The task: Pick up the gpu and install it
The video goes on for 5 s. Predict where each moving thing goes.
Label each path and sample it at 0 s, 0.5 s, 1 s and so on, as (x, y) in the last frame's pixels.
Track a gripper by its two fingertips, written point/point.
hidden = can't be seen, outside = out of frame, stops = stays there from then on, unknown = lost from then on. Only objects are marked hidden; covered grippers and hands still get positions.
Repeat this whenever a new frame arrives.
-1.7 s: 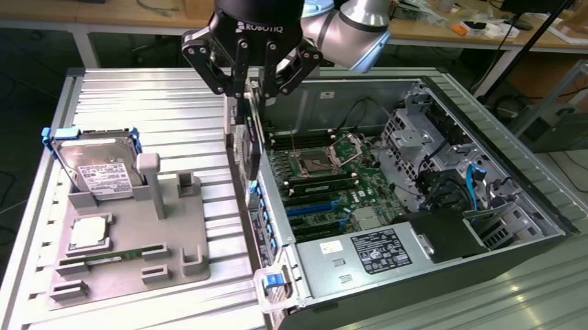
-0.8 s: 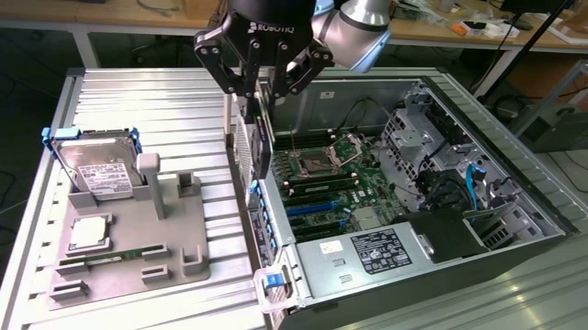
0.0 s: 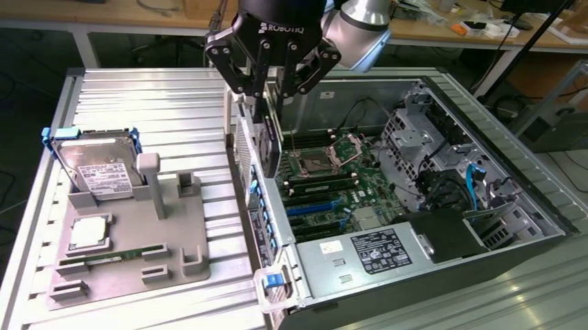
graphics card with black fan: (269, 133) (275, 132) (280, 132) (285, 131) (289, 130) (293, 130) (298, 129) (302, 129) (307, 128) (312, 128) (318, 127)
black Robotiq gripper: (257, 122)/(277, 120) (263, 122)/(282, 120) (269, 121)/(287, 119) (274, 121)/(292, 119) (278, 121)/(296, 119) (282, 120)/(301, 119) (287, 120)/(305, 118) (292, 120)/(310, 118) (297, 119)/(315, 117) (303, 119)/(320, 117) (309, 119)/(326, 117)

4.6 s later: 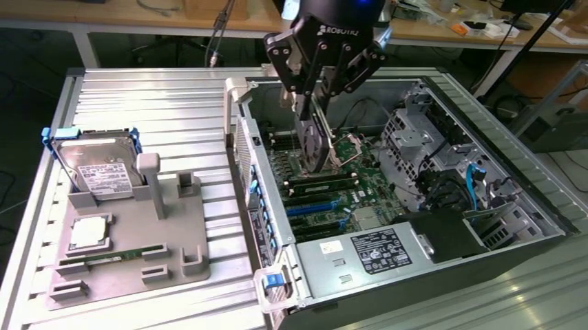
graphics card with black fan: (313, 127) (319, 127) (325, 127) (331, 126) (339, 125) (350, 124) (365, 123) (380, 121) (393, 120) stops
black Robotiq gripper: (304, 119)/(322, 117) (310, 119)/(328, 117) (316, 119)/(334, 117) (322, 118)/(340, 116) (331, 118)/(348, 116) (343, 117)/(360, 115) (358, 116)/(375, 115) (375, 115)/(391, 114) (389, 115)/(405, 113) stops

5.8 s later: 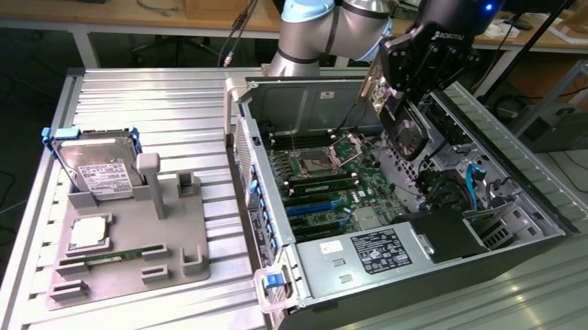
graphics card with black fan: (398, 119) (398, 119) (400, 118) (401, 118) (403, 117) (404, 117) (406, 116) (409, 116) (412, 116) stops
black Robotiq gripper: (394, 114)/(410, 112) (395, 114)/(411, 112) (397, 114)/(412, 112) (398, 113)/(414, 111) (400, 113)/(416, 111) (401, 112)/(417, 110) (404, 112)/(419, 110) (407, 112)/(422, 110) (409, 112)/(425, 110) (412, 112)/(427, 110) (414, 112)/(429, 110)

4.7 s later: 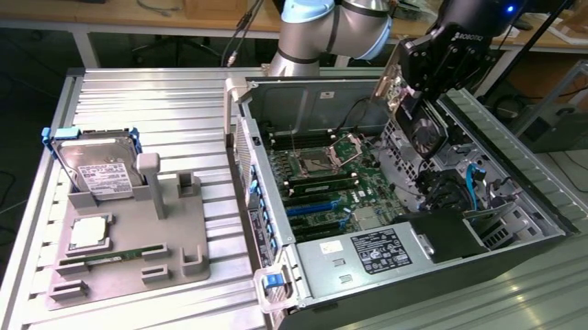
black Robotiq gripper: (413, 112)/(428, 110) (415, 112)/(430, 110) (418, 112)/(433, 110) (420, 111)/(435, 110) (423, 111)/(437, 109) (424, 111)/(439, 109) (420, 111)/(435, 109) (417, 111)/(431, 110) stops

